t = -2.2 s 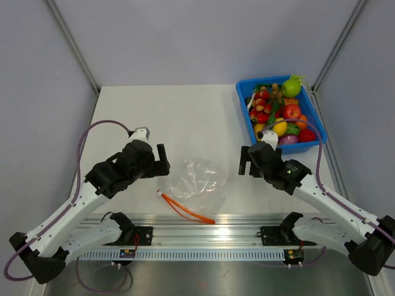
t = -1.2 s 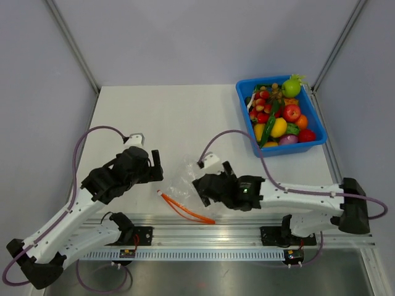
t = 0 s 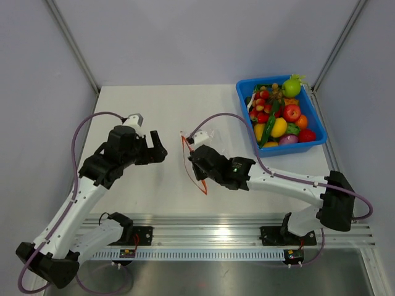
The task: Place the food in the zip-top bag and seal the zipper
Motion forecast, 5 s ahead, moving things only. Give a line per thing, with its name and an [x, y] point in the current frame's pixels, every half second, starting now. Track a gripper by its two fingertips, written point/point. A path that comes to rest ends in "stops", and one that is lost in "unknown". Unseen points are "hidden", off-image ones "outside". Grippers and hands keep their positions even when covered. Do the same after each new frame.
clear zip-top bag with orange zipper: [205, 159] [200, 155] [198, 157] [196, 156] [186, 148] [176, 137] [186, 149] [187, 149] [186, 147] [180, 147] [181, 150]
robot's left gripper: [146, 154]/[167, 152] [165, 152]/[181, 152] [173, 160]/[187, 160] [174, 162]/[182, 161] [166, 150]/[166, 150] [158, 136]/[158, 136] [175, 146]/[175, 146] [178, 145]/[178, 145] [172, 142]/[172, 142] [173, 139]/[173, 139] [183, 146]/[183, 146]
robot's right gripper: [194, 167]/[194, 167] [186, 157]/[186, 157] [186, 161]/[186, 161] [186, 160]/[186, 160] [195, 147]/[195, 147] [193, 139]/[193, 139] [196, 148]/[209, 151] [185, 145]/[197, 147] [199, 147]/[199, 147] [193, 144]/[193, 144] [197, 147]/[209, 149]

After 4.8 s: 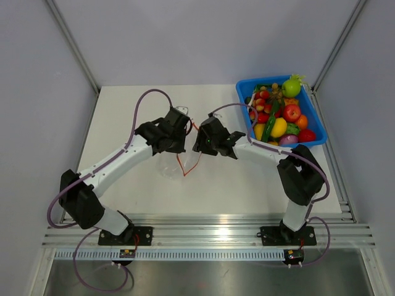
clear zip-top bag with orange zipper: [179, 151] [184, 149] [194, 147] [199, 147] [201, 146] [205, 144] [207, 143] [206, 145] [203, 148] [201, 145] [201, 145]
green cucumber: [268, 128] [268, 128] [268, 128] [268, 128] [266, 129] [248, 134] [227, 144] [216, 141] [211, 146] [195, 143] [193, 144]
robot's left gripper: [180, 148]/[180, 148] [190, 144]/[190, 144] [198, 140]/[198, 140] [202, 141]/[202, 141] [204, 142]/[204, 142] [208, 138]/[208, 138] [209, 139]/[209, 139] [210, 141]/[210, 141] [206, 141]/[206, 141] [203, 138]/[203, 138] [204, 139]/[204, 139]
robot's right gripper: [194, 148]/[203, 150] [215, 134]/[230, 137] [261, 133]/[275, 140] [261, 136]/[272, 142] [264, 137]/[268, 140] [255, 138]/[259, 140] [225, 156]/[229, 156] [215, 152]/[219, 153] [207, 146]/[217, 149] [219, 139]/[226, 140] [263, 128]/[279, 135]

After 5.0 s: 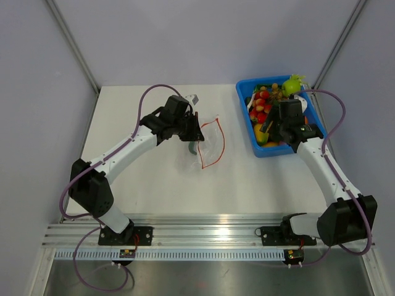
clear zip-top bag with orange zipper: [201, 145] [201, 146] [202, 145] [204, 145] [210, 142] [212, 143] [211, 145] [210, 145] [209, 145] [210, 145] [217, 141]
green cucumber: [193, 144] [193, 144] [192, 144] [193, 143] [200, 141] [202, 142] [200, 144] [199, 145] [198, 146] [198, 146] [200, 144]
yellow lemon: [279, 127] [277, 129] [277, 129] [274, 129] [253, 129] [230, 139] [210, 151] [204, 147] [204, 147] [204, 147] [207, 146]
robot's left gripper: [204, 139]/[204, 139] [203, 140]/[203, 140] [204, 141]/[204, 141] [209, 139]/[209, 139] [216, 136]/[216, 136] [218, 136]/[218, 136] [217, 139]/[217, 139] [215, 136]/[215, 136] [214, 138]/[214, 138] [215, 138]/[215, 138] [224, 130]/[224, 130]
robot's right gripper: [263, 128]/[279, 135] [271, 126]/[289, 133] [271, 126]/[287, 131] [275, 122]/[289, 127] [257, 123]/[271, 127] [224, 136]/[240, 138] [238, 127]/[251, 129] [256, 131]/[273, 137] [258, 130]/[270, 134] [264, 126]/[276, 130] [264, 125]/[276, 130]

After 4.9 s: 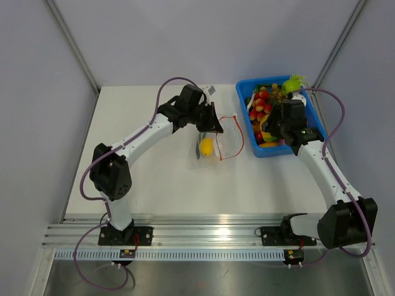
orange-green mango: [267, 128] [248, 128] [225, 146] [219, 152] [218, 152] [218, 152] [218, 152] [218, 152] [218, 152] [214, 154] [211, 155]
red apple: hidden [291, 112] [291, 112] hidden [291, 113] [291, 113] [291, 115] [286, 120] [244, 127] [233, 142] [229, 147]
robot's right gripper: [265, 125]/[277, 130] [249, 125]/[260, 129] [235, 127]/[252, 131] [275, 116]/[292, 124] [288, 114]/[305, 125] [284, 110]/[299, 121] [286, 113]/[300, 122] [279, 115]/[294, 124] [236, 127]/[252, 130] [228, 132]/[246, 136] [237, 130]/[254, 134]

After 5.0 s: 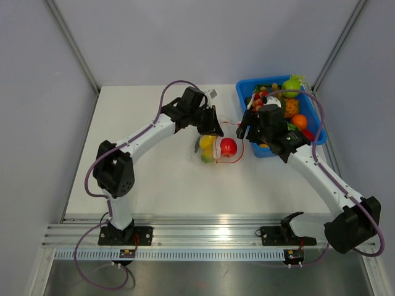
clear zip-top bag with orange zipper: [218, 143] [218, 141] [218, 138] [220, 136] [217, 135] [214, 135] [214, 135] [214, 134] [214, 134] [216, 134] [218, 134]
green cucumber: [199, 141] [198, 142] [200, 145] [208, 152] [203, 148] stops
yellow lemon: [207, 142] [207, 141] [207, 142] [222, 145] [216, 143] [212, 144] stops
red apple: [228, 147] [227, 146] [225, 145] [219, 131] [213, 128] stops
red lychee bunch with green leaves: [264, 106] [264, 106] [264, 106] [264, 106] [264, 106] [264, 106] [264, 106] [264, 106] [264, 107] [268, 110] [278, 113]
robot's left gripper: [223, 134]/[223, 134] [221, 131]/[221, 131] [217, 126]/[217, 126] [211, 125]/[211, 125] [211, 121]/[211, 121] [211, 124]/[211, 124] [212, 124]/[212, 124] [213, 124]/[213, 124] [213, 124]/[213, 124] [215, 126]/[215, 126] [221, 124]/[221, 124]
robot's right gripper: [238, 131]/[254, 135] [237, 150]/[249, 153] [237, 149]/[237, 149] [233, 135]/[233, 135] [234, 133]/[234, 133] [245, 112]/[258, 115] [276, 94]/[286, 99] [278, 89]/[287, 93] [278, 93]/[280, 94] [282, 92]/[282, 92] [293, 90]/[293, 90]

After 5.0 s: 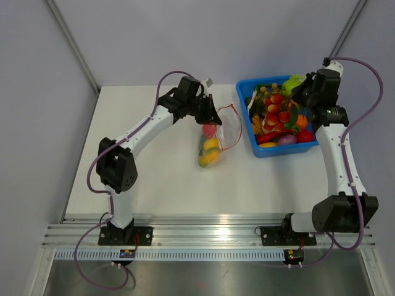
clear zip-top bag with orange zipper: [218, 134] [224, 133] [224, 134] [224, 140] [223, 142] [221, 142] [220, 139] [219, 139] [220, 135] [224, 127] [223, 126]
yellow lemon: [211, 145] [216, 144] [216, 144] [214, 145] [212, 147] [209, 149] [209, 146] [210, 146] [214, 146] [219, 144] [218, 145]
orange-green mango: [209, 157] [214, 156] [213, 156] [210, 157] [207, 158] [205, 160] [204, 157] [204, 157] [211, 155] [220, 150] [218, 150]
red apple: [210, 129] [216, 128] [216, 128] [217, 130] [218, 132] [214, 132] [215, 131] [217, 131] [217, 132] hidden hidden
red lychee bunch with green leaves: [278, 113] [267, 118] [242, 125] [238, 133] [232, 139] [228, 142] [226, 139] [226, 138] [226, 132] [227, 124] [225, 125]
robot's left gripper: [222, 123]/[222, 123] [227, 122]/[227, 122] [226, 124]/[226, 124] [225, 124]/[225, 124] [227, 124]/[227, 124] [226, 123]/[226, 123] [223, 121]/[223, 121] [222, 122]/[222, 122] [216, 118]/[216, 118] [211, 116]/[211, 116] [213, 112]/[213, 112]
robot's right gripper: [294, 90]/[294, 90] [281, 91]/[281, 91] [252, 99]/[252, 99] [253, 111]/[253, 111] [235, 117]/[235, 117] [230, 117]/[236, 118] [239, 129]/[252, 132] [241, 143]/[250, 145] [240, 131]/[240, 131] [234, 132]/[234, 132] [235, 123]/[235, 123]

